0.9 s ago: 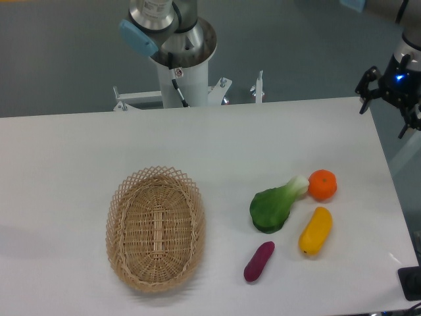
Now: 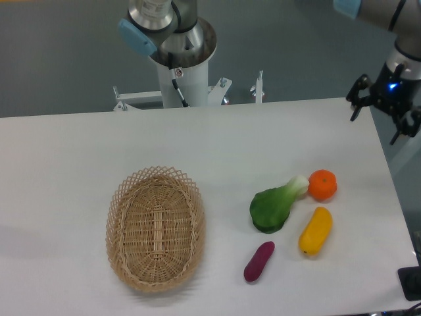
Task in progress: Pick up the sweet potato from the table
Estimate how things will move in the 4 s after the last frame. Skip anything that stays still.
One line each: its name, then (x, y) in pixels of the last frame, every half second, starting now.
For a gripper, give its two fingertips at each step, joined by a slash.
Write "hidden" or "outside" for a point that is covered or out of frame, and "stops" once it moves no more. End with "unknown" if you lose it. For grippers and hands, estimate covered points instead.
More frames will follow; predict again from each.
purple sweet potato: (259, 261) (259, 261) (259, 261) (259, 261) (259, 261) (260, 262) (271, 260) (301, 229) (336, 183)
gripper: (391, 142)/(354, 121) (363, 184)/(325, 166) (320, 232)/(283, 216) (287, 258)/(252, 241) (271, 268)/(238, 251) (268, 268)/(251, 259) (267, 267)/(261, 264) (301, 240)/(294, 237) (343, 183)/(336, 179)

